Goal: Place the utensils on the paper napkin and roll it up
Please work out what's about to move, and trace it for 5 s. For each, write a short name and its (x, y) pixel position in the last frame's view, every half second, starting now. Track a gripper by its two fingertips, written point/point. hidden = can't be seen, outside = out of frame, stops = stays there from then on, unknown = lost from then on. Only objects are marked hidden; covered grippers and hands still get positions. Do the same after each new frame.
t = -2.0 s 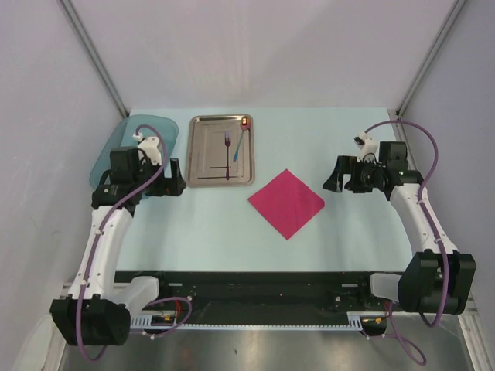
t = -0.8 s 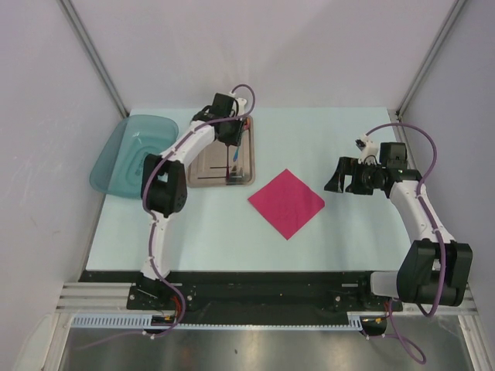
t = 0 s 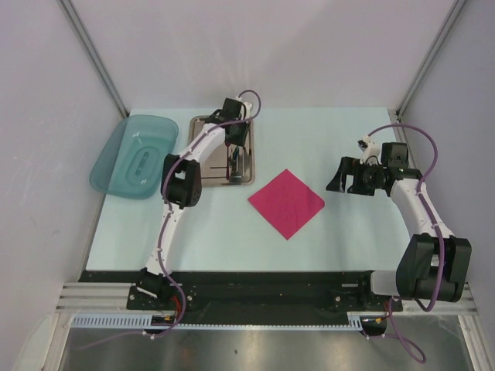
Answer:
iridescent spoon: (241, 138) (240, 141) (241, 145) (241, 145) (239, 145) (238, 133) (241, 112) (239, 112) (236, 124) (236, 131) (239, 135)
robot's left gripper: (238, 143)/(244, 145) (239, 144)/(239, 144) (236, 132)/(236, 132) (236, 137)/(246, 138) (236, 148)/(243, 149) (239, 146)/(239, 146) (238, 98)/(238, 98) (243, 121)/(243, 121) (238, 128)/(238, 128) (236, 134)/(236, 134) (240, 139)/(240, 139)
robot's right gripper: (328, 188)/(347, 190) (328, 189)/(347, 193) (319, 172)/(337, 177) (313, 170)/(329, 175) (313, 170)/(330, 175) (315, 165)/(332, 168) (309, 131)/(323, 132) (274, 118)/(283, 117) (254, 118)/(260, 117) (237, 125)/(242, 123) (238, 122)/(243, 120)

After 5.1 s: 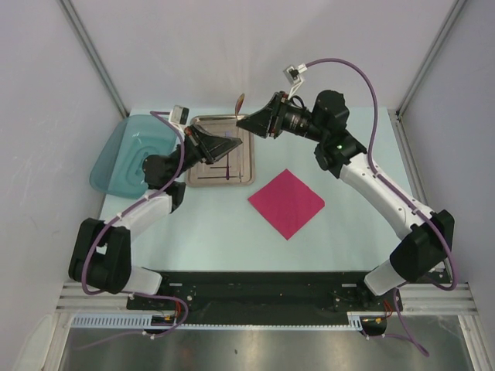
iridescent spoon: (239, 135) (241, 138) (247, 142) (272, 148) (289, 175) (289, 179) (289, 184) stops
robot's left gripper: (240, 139)/(240, 139) (241, 141)/(241, 141) (246, 146)/(243, 145) (209, 143)/(221, 138) (184, 147)/(208, 143) (188, 153)/(211, 149) (189, 155)/(212, 151) (190, 156)/(213, 152) (191, 157)/(213, 152) (198, 156)/(218, 153) (221, 150)/(230, 150)
robot's right gripper: (238, 122)/(242, 120) (238, 128)/(240, 127) (239, 129)/(239, 129) (273, 140)/(273, 140) (288, 171)/(288, 171) (286, 177)/(286, 177) (288, 180)/(288, 180) (289, 178)/(289, 178) (288, 179)/(290, 180) (286, 172)/(294, 174) (294, 150)/(306, 153)

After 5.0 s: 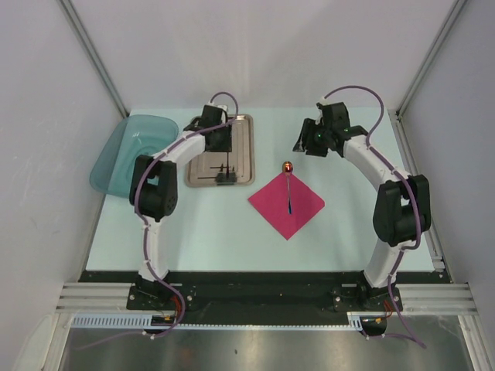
purple fork: (227, 155) (228, 154) (233, 154) (268, 171) (275, 186) (282, 188) stops
robot's left gripper: (221, 150)/(230, 150) (226, 150)/(229, 150) (231, 156)/(231, 156) (268, 164)/(268, 164) (276, 184)/(276, 184) (282, 179)/(282, 179) (283, 180)/(283, 180) (282, 181)/(283, 181) (278, 180)/(290, 179) (269, 199)/(279, 215) (288, 233)/(286, 248)
robot's right gripper: (294, 150)/(306, 153) (299, 158)/(310, 162) (307, 167)/(319, 172) (312, 169)/(324, 175) (314, 166)/(326, 172) (315, 165)/(327, 171) (314, 165)/(326, 171) (314, 165)/(326, 172) (313, 166)/(325, 172) (307, 175)/(318, 181) (308, 179)/(319, 184)

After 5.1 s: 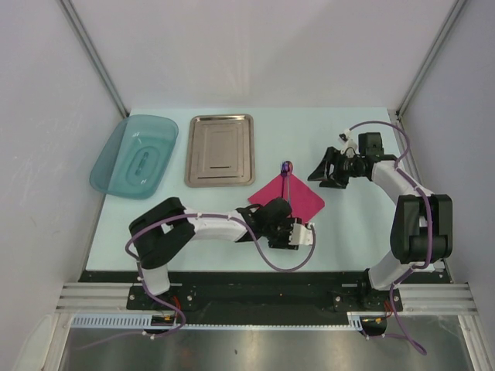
robot's left gripper: (290, 232)/(289, 244) (292, 235)/(292, 235) (299, 230)/(299, 230) (300, 213)/(300, 213) (296, 205)/(296, 205) (297, 200)/(297, 200) (292, 194)/(294, 202) (282, 195)/(288, 202) (284, 208)/(285, 209) stops
robot's right gripper: (309, 179)/(320, 184) (309, 180)/(320, 186) (309, 185)/(319, 190) (309, 192)/(317, 197) (305, 201)/(314, 206) (303, 206)/(310, 209) (303, 209)/(307, 211) (302, 208)/(307, 210) (302, 208)/(307, 210) (301, 201)/(306, 202) (298, 210)/(302, 211)

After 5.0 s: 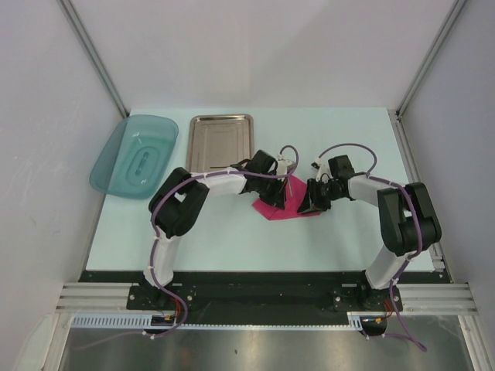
robot's left gripper: (284, 207)/(284, 207) (278, 205)/(281, 206) (286, 217)/(288, 217) (272, 221)/(274, 220) (250, 207)/(258, 207) (255, 208)/(262, 207) (259, 209)/(262, 209) (266, 211)/(266, 211) (283, 203)/(283, 203) (290, 205)/(290, 205) (292, 202)/(292, 202)
robot's right gripper: (298, 211)/(302, 212) (300, 213)/(302, 213) (300, 213)/(302, 213) (300, 213)/(302, 213) (299, 213)/(302, 213) (298, 212)/(302, 213) (290, 212)/(293, 212) (286, 209)/(289, 209) (286, 209)/(288, 209) (288, 208)/(290, 208) (300, 202)/(302, 202)

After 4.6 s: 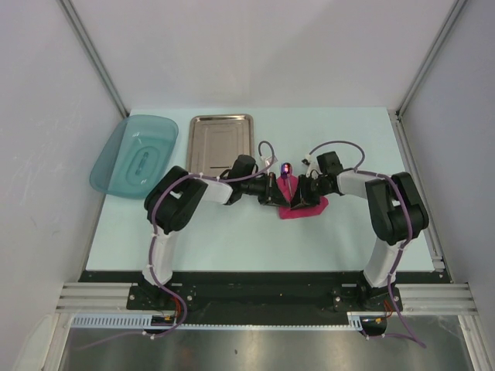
robot's left gripper: (290, 205)/(290, 205) (293, 201)/(293, 201) (297, 201)/(297, 201) (299, 208)/(299, 208) (300, 208)/(300, 208) (300, 208)/(304, 208) (301, 208)/(304, 208) (301, 207)/(304, 208) (298, 206)/(302, 207) (282, 190)/(285, 189) (288, 191)/(291, 190)
robot's right gripper: (289, 207)/(291, 208) (301, 203)/(303, 203) (301, 208)/(303, 208) (301, 207)/(303, 208) (301, 207)/(305, 208) (300, 193)/(309, 198) (297, 195)/(304, 198) (301, 196)/(308, 198) (305, 198)/(305, 198) stops

